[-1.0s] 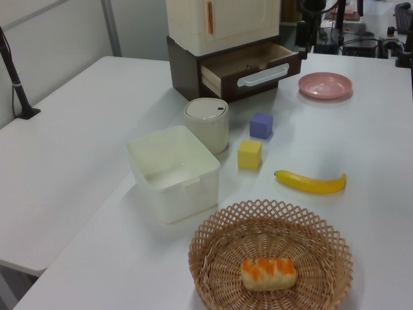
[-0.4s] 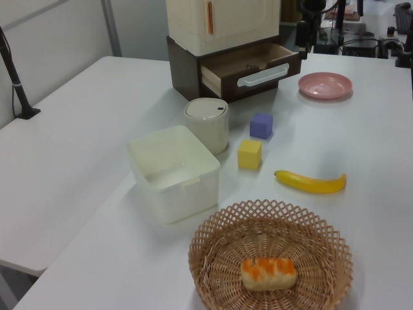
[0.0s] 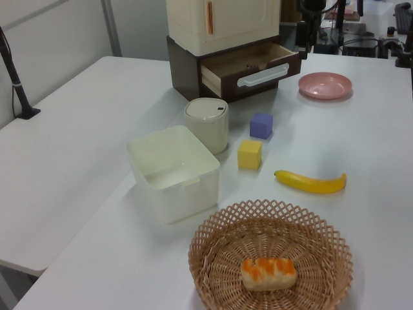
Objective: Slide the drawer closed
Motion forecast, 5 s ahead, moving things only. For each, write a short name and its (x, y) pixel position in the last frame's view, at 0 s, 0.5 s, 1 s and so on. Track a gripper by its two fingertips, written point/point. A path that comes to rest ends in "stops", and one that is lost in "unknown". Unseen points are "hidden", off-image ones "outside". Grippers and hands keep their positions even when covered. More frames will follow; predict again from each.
brown wooden drawer with white handle: (248, 66) (248, 66) (248, 66) (248, 66) (248, 66) (247, 66) (242, 62) (234, 56) (229, 52) stops
gripper: (312, 46)/(303, 59) (308, 56)/(306, 58) (306, 61)/(306, 61) (297, 80)/(297, 81) (279, 92)/(278, 92) (270, 93)/(270, 93) (264, 92)/(264, 92) (256, 81)/(256, 81) (248, 79)/(248, 79) stops

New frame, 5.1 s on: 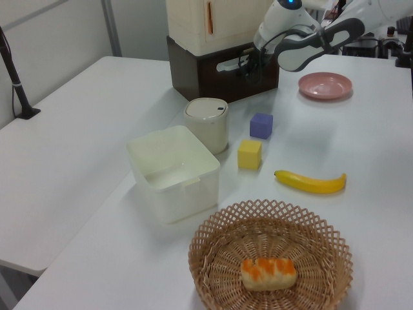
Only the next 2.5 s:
gripper: (246, 78)/(246, 78) (250, 69)/(250, 69) (251, 68)/(251, 68) (255, 73)/(255, 73) (279, 66)/(278, 66) (298, 62)/(294, 67)

